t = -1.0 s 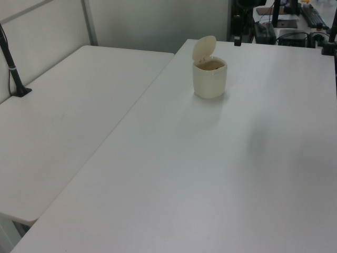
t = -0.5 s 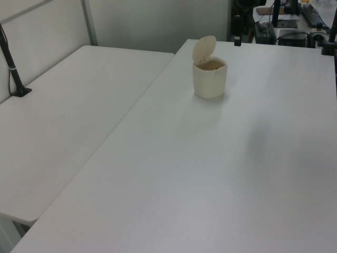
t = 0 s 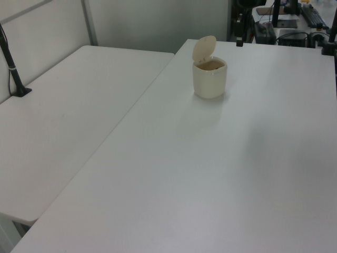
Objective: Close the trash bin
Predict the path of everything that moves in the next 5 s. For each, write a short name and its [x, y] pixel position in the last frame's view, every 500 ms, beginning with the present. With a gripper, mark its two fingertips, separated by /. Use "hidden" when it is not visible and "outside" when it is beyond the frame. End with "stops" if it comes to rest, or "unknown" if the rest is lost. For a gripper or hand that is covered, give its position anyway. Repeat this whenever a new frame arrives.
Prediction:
cream trash bin lid: [204, 49] [204, 49] [204, 49] [204, 49] [204, 49] [204, 49] [207, 55] [209, 62] stops
gripper: [243, 41]/[240, 46] [242, 45]/[242, 45] [229, 43]/[229, 43] [216, 31]/[216, 31] [208, 26]/[208, 26] [205, 35]/[205, 35] [208, 50]/[208, 50] [213, 63]/[213, 63] [214, 64]/[214, 65] [214, 65]/[214, 65] [216, 63]/[216, 64]

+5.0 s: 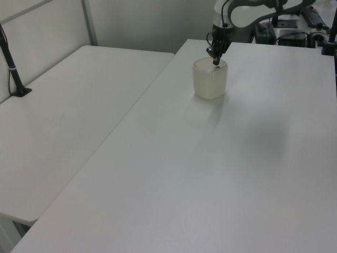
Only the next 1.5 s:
gripper: [216, 64]/[216, 64] [225, 56]/[224, 57] [237, 51]/[236, 52] [243, 45]/[239, 52]

